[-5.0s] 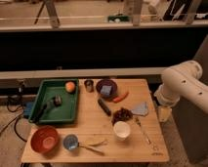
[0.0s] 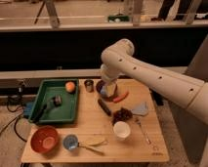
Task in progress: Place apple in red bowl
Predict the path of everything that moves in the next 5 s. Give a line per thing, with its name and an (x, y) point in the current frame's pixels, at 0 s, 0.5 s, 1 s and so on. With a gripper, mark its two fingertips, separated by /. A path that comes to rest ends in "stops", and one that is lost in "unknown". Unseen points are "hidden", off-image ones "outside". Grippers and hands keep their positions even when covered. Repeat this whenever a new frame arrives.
robot's right gripper: (108, 96)/(97, 76) (103, 95)/(92, 75) (97, 93)/(86, 75) (91, 92)/(79, 74) (88, 91)/(76, 73) (84, 90)/(72, 73) (80, 90)/(68, 73) (78, 90)/(66, 74) (77, 92)/(68, 75) (73, 93)/(68, 75) (72, 94)/(68, 76)

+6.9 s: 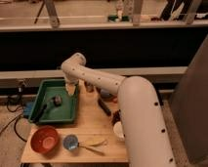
apple: (70, 87) (70, 87) (70, 87) (70, 87) (70, 88) (70, 88) (71, 88) (70, 88) (70, 88) (70, 88) (60, 88)
robot's right gripper: (69, 95)/(66, 77) (69, 97)/(67, 80) (69, 98)/(66, 81) (68, 98)/(65, 81) (70, 98)/(67, 82) (70, 97)/(67, 83) (70, 96)/(68, 84) (70, 89)/(69, 86) (71, 88)/(70, 87) (73, 90)/(71, 82) (75, 85)/(74, 84)

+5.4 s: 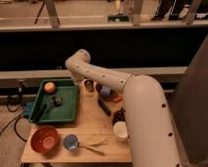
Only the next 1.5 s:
robot's right gripper: (75, 85)/(75, 83) (78, 85)/(77, 83) (72, 91)/(66, 81) (64, 93)/(50, 81)

